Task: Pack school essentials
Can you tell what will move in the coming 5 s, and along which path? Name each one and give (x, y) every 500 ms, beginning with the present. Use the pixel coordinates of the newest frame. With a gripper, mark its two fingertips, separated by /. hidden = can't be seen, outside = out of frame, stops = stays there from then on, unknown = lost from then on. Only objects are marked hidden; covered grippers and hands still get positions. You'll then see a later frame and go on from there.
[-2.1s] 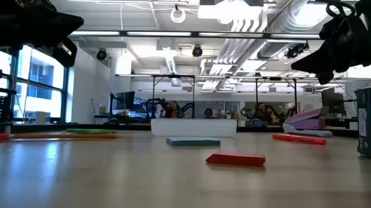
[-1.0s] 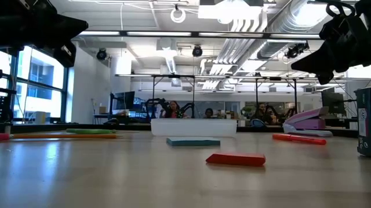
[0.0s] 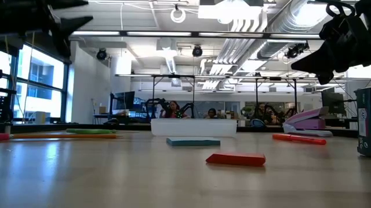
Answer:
orange pencil with pink eraser cap: (60, 136) (60, 136) (60, 136) (60, 136) (61, 136) (62, 136) (63, 135) (141, 76) (181, 68) (187, 88) (188, 102)
robot's left gripper: (93, 15)/(89, 2) (97, 22)/(96, 14) (54, 71)/(54, 66) (22, 101)/(19, 100) (0, 129)/outside outside (11, 138)/(11, 138) (110, 88)/(110, 88) (173, 75)/(174, 74) (170, 110)/(171, 109) (161, 116)/(162, 115)

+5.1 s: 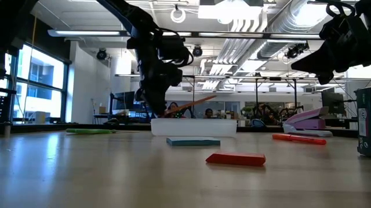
orange pencil with pink eraser cap: (188, 105) (189, 132) stops
red pen: (299, 139) (299, 139) (299, 139) (299, 139) (299, 139) (299, 139) (299, 139) (299, 139) (264, 118) (229, 98) (194, 77)
robot's left gripper: (160, 116)/(161, 116) (160, 109)/(162, 107) (162, 58)/(164, 54) (163, 60)/(165, 54) (146, 86)/(148, 81) (137, 84)/(139, 81) (129, 89)/(130, 86) (130, 89)/(130, 86) (130, 89)/(130, 86) (129, 91)/(129, 88) (126, 92)/(128, 90)
robot's right gripper: (291, 68)/(291, 68) (291, 68)/(291, 68) (290, 66)/(290, 66) (288, 56)/(288, 56) (293, 49)/(295, 60) (277, 86)/(285, 92) (276, 123)/(287, 124) (280, 144)/(289, 144) (282, 141)/(284, 141) (213, 80)/(215, 82) (185, 74)/(186, 74)

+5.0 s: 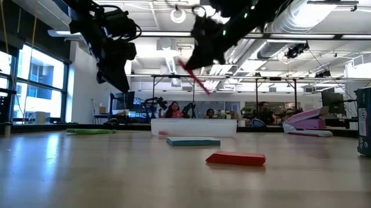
red pen: (194, 77) (196, 105) (199, 128) (200, 132) stops
green-handled scissors: (94, 131) (94, 131) (94, 131) (94, 131) (94, 131) (99, 128) (105, 123) (133, 98) (170, 87) (182, 104) (185, 116)
robot's left gripper: (126, 92)/(128, 90) (126, 93)/(128, 90) (117, 97)/(119, 95) (92, 105)/(97, 104) (83, 120)/(87, 120) (79, 134)/(83, 134) (80, 136)/(81, 136) (123, 100)/(125, 100) (170, 83)/(171, 83) (164, 114)/(164, 115) (169, 117)/(169, 117)
robot's right gripper: (185, 74)/(186, 74) (189, 108)/(190, 108) (190, 109)/(193, 110) (182, 84)/(188, 86) (176, 56)/(182, 60) (178, 56)/(184, 59) (181, 51)/(187, 55) (200, 43)/(206, 46) (213, 41)/(220, 43) (216, 44)/(223, 45) (216, 44)/(223, 46)

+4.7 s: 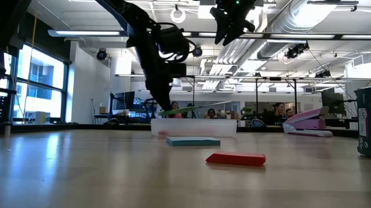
green-handled scissors: (185, 110) (185, 121) hidden hidden hidden hidden hidden hidden hidden hidden hidden
red eraser: (236, 159) (236, 159) (236, 159) (236, 159) (236, 159) (236, 159) (236, 159) (236, 159) (236, 158) (236, 157) (230, 148)
robot's left gripper: (169, 113)/(169, 114) (169, 116)/(169, 117) (162, 101)/(163, 102) (129, 99)/(130, 96) (113, 99)/(113, 96) (106, 93)/(106, 90) (97, 93)/(97, 91) (92, 95)/(92, 93) (92, 95)/(92, 93) (92, 95)/(91, 93) (76, 96)/(75, 95)
robot's right gripper: (216, 44)/(223, 46) (216, 44)/(223, 46) (212, 42)/(219, 46) (208, 25)/(216, 34) (201, 5)/(208, 18) (217, 24)/(217, 42) (234, 82)/(240, 100) (233, 150)/(238, 150) (234, 182)/(240, 173) (244, 190)/(246, 187) (229, 158)/(231, 157)

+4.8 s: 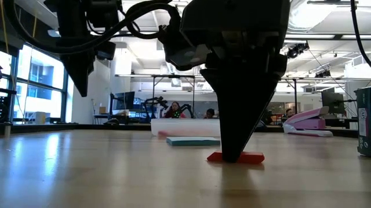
red eraser: (236, 157) (221, 135) (206, 113) (195, 100) (203, 115) hidden hidden hidden hidden hidden hidden
robot's left gripper: (84, 96)/(83, 94) (74, 96)/(72, 95) (75, 95)/(72, 94) (71, 96)/(69, 94) (70, 95)/(66, 93) (66, 94)/(59, 90) (10, 97)/outside outside outside outside outside
robot's right gripper: (244, 186)/(245, 183) (186, 105)/(190, 107) (174, 78)/(176, 79) (192, 100)/(194, 100) (200, 116)/(202, 116) (203, 106)/(211, 107) (203, 68)/(210, 72) (202, 50)/(210, 55) (202, 47)/(210, 53) (205, 48)/(212, 54) (217, 32)/(224, 39)

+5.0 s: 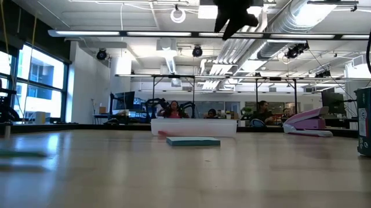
dark green pencil: (13, 153) (117, 92) (181, 62) (185, 77) (191, 96) hidden hidden hidden hidden hidden hidden
robot's left gripper: outside (92, 87)/(92, 87) (160, 72)/(160, 72) (163, 85)/(163, 85) (165, 107)/(166, 106) (162, 114)/(164, 113) (158, 100)/(160, 97) (154, 60)/(155, 54) (136, 35)/(133, 25) (116, 27)/(111, 17) (103, 25)/(99, 17)
robot's right gripper: (217, 32)/(224, 39) (232, 7)/(239, 16) (232, 12)/(240, 18) (232, 12)/(241, 17) (233, 13)/(242, 17) (234, 13)/(243, 18) (233, 13)/(242, 18) (230, 10)/(238, 17) outside/(208, 5) (184, 25)/(189, 35) (180, 38)/(187, 47)

